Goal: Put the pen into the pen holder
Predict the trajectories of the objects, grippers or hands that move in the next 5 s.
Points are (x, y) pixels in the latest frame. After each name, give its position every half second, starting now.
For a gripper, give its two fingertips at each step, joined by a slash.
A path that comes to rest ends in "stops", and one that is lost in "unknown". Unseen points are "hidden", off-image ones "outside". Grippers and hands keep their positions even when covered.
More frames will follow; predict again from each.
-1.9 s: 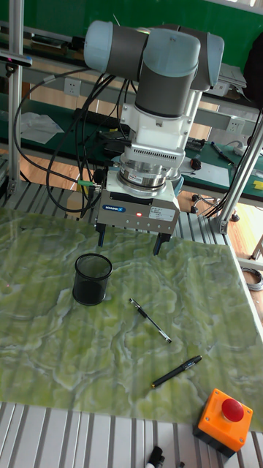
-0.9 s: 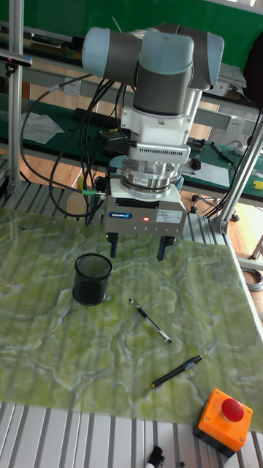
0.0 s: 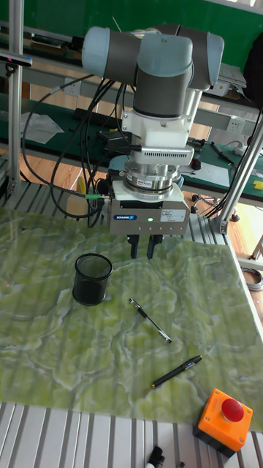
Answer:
robot gripper: (134, 258)/(150, 258) (142, 258)/(147, 259) (143, 259)/(148, 259) (141, 259)/(146, 259) (139, 258)/(144, 258) (136, 255)/(141, 255) (135, 253)/(140, 253) (134, 251)/(139, 251) (134, 253)/(139, 252) (134, 254)/(139, 254) (134, 255)/(139, 255)

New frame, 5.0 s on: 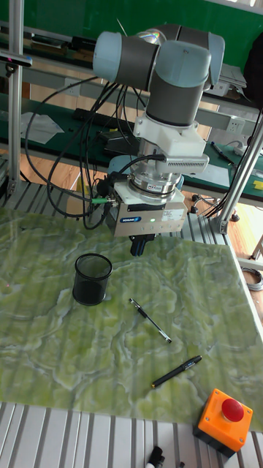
robot gripper: (134, 255)/(139, 255) (139, 258)/(144, 257) (143, 260)/(148, 259) (149, 266)/(154, 265) (158, 278)/(163, 277) (164, 289)/(169, 288) (159, 301)/(165, 299) (155, 313)/(160, 309) (155, 320)/(163, 313) (156, 325)/(168, 316) (154, 325)/(167, 315)

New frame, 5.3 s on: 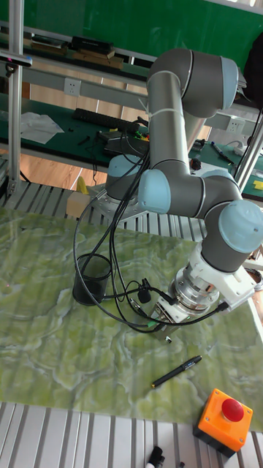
robot gripper: (153, 325)/(166, 314) (153, 326)/(165, 314) (151, 324)/(163, 312) (149, 321)/(160, 309) (147, 318)/(157, 306) (143, 311)/(152, 299) (139, 304)/(147, 292) (136, 300)/(144, 287) (136, 304)/(144, 292) (137, 309)/(145, 297) (137, 314)/(147, 302)

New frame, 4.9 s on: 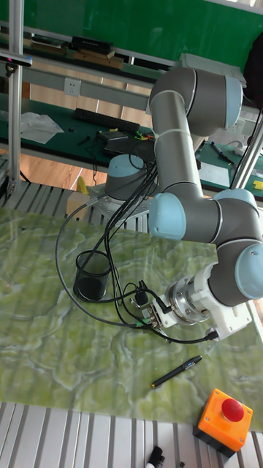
robot gripper: (137, 313)/(146, 301) (140, 318)/(149, 305) (143, 322)/(152, 310) (144, 323)/(153, 311) (144, 323)/(153, 311) (143, 323)/(152, 312) (144, 322)/(152, 314) (145, 320)/(151, 315) (145, 320)/(150, 316) (146, 320)/(150, 316) (148, 320)/(152, 316)

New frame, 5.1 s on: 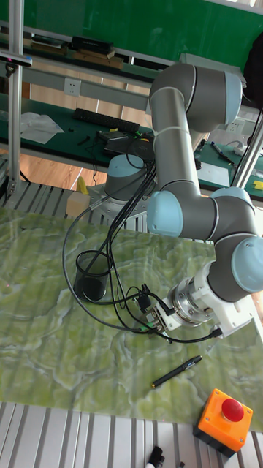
clear pen with black grip: (152, 321) (162, 310) (175, 297) (178, 286) (169, 280) (159, 274) (154, 272) (147, 272) (135, 271) (122, 269) (107, 267)
robot gripper: (148, 320)/(152, 316) (158, 310)/(163, 306) (172, 298)/(177, 295) (176, 288)/(182, 285) (167, 281)/(173, 279) (158, 274)/(165, 273) (152, 273)/(160, 272) (146, 273)/(154, 272) (133, 272)/(141, 271) (119, 270)/(128, 270) (104, 269)/(112, 268)

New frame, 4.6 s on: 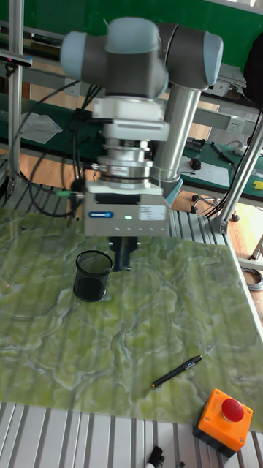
clear pen with black grip: (120, 269) (103, 267) (87, 265) (73, 263) (67, 263) (61, 262) (57, 261) (58, 260) (59, 259) (55, 258) (46, 258)
robot gripper: (117, 270)/(126, 270) (100, 268)/(109, 268) (84, 267)/(92, 266) (69, 265)/(77, 264) (63, 264)/(70, 264) (56, 263)/(64, 264) (51, 261)/(59, 263) (53, 260)/(61, 261) (54, 259)/(62, 260) (50, 258)/(58, 259) (39, 258)/(47, 260)

